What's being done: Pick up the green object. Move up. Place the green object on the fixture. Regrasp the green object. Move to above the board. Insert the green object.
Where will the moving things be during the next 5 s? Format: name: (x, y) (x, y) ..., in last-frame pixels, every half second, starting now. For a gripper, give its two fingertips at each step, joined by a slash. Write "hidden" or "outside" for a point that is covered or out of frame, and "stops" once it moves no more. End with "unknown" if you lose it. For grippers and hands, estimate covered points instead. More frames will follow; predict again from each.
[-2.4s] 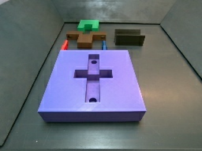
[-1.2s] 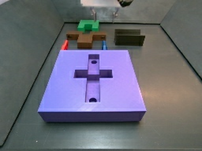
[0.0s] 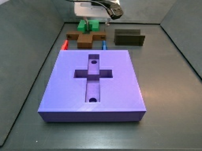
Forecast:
green U-shaped block: (89, 26) (90, 25) (89, 25) (89, 24) (90, 23) (90, 14) (97, 8) (105, 7) (112, 11) (118, 15) (123, 22)
gripper: (105, 31)/(89, 30) (100, 31)/(93, 31) (99, 31)/(91, 31) (99, 30)/(92, 30) (100, 29)/(93, 28) (100, 20)/(92, 19) (109, 11)/(101, 11) (117, 7)/(108, 7) (125, 8)/(116, 9) (132, 11)/(123, 12) (138, 18)/(128, 18)

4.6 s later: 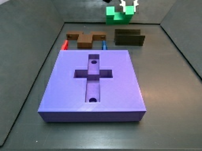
green U-shaped block: (119, 16) (124, 23) (128, 30) (130, 32) stops
gripper: (134, 12)/(124, 13) (139, 19)/(130, 20) (142, 28)/(133, 28) (145, 29)/(136, 30) (157, 19)/(136, 21) (168, 6)/(145, 9) (171, 7)/(147, 9) (168, 6)/(144, 7) (161, 4)/(138, 3) (153, 4)/(130, 4) (154, 9)/(132, 10)

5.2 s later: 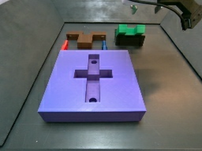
green U-shaped block: (130, 32) (130, 32) (130, 32) (130, 32) (129, 32) (130, 32) (131, 31) (130, 31) (129, 32) (131, 13) hidden
gripper: (155, 11)/(133, 12) (155, 17)/(133, 17) (154, 22)/(134, 23) (150, 30)/(130, 31) (148, 32)/(129, 33) (148, 32)/(129, 32) (143, 31)/(134, 31) (143, 31)/(135, 31) (142, 32)/(133, 32) (147, 12)/(137, 12) outside

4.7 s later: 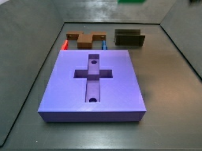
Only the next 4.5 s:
green U-shaped block: (133, 0) hidden hidden hidden hidden (103, 0) (101, 21) (95, 46) (92, 54) (92, 58)
gripper: outside outside outside outside outside outside (129, 14)/(110, 13) (120, 41)/(102, 42) (116, 49)/(100, 50) (115, 54)/(100, 54)

